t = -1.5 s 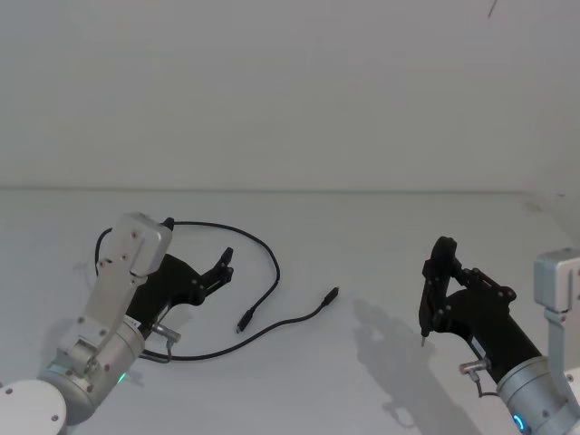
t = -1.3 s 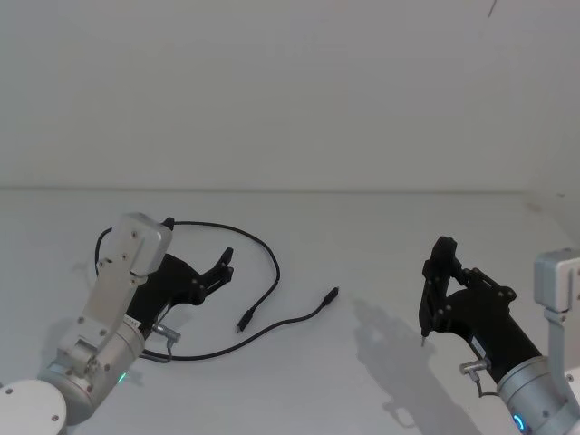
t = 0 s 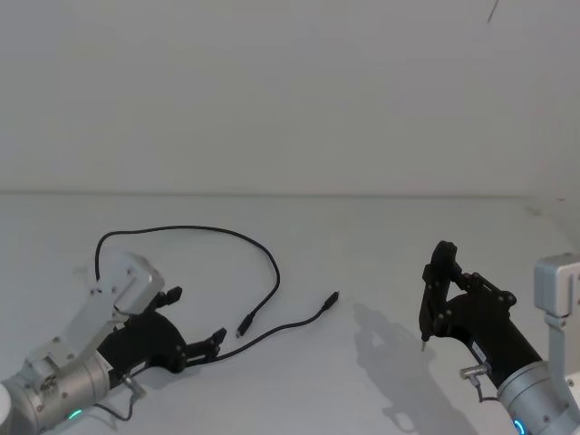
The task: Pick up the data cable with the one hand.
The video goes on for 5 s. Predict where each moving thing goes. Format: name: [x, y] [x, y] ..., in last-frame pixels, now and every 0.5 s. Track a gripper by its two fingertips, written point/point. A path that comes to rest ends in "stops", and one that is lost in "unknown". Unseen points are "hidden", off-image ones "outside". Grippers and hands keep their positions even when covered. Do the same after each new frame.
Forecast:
black data cable: [205, 295] [205, 295] [205, 295] [205, 295] [205, 295] [208, 296] [202, 290] [200, 287] [197, 283] stops
black electric screwdriver: [435, 291] [435, 291] [435, 291] [435, 291] [435, 291] [435, 291] [435, 291] [414, 264] [394, 238] [373, 211] [360, 205]
robot's left gripper: [183, 287]/[225, 329] [213, 300]/[246, 347] [243, 302]/[272, 350] [262, 305]/[289, 350] [282, 317]/[298, 341] [288, 329]/[291, 333] [280, 312]/[282, 315] [265, 308]/[267, 311] [260, 307]/[262, 310] stops
robot's right gripper: [430, 270]/[447, 265] [430, 270]/[447, 265] [430, 270]/[447, 265] [430, 270]/[447, 265] [430, 270]/[447, 265] [430, 270]/[447, 265] [430, 270]/[447, 265] [425, 260]/[442, 256] [394, 215]/[411, 211] [370, 194]/[387, 190] [358, 186]/[374, 183]

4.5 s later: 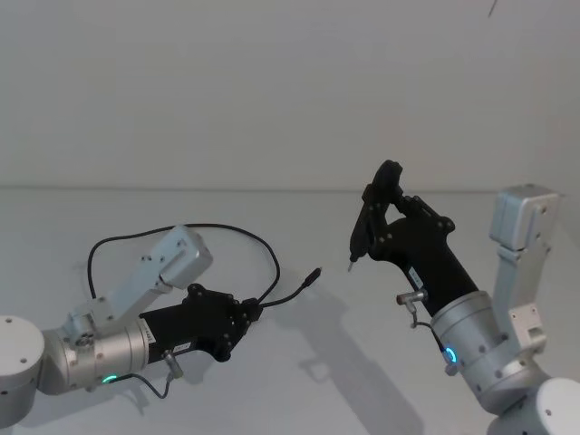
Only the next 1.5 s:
black electric screwdriver: [373, 211] [360, 205] [351, 209] [344, 221]
robot's right gripper: [370, 194]/[387, 190] [358, 186]/[374, 183] [343, 190]/[359, 188] [338, 202]/[354, 200]

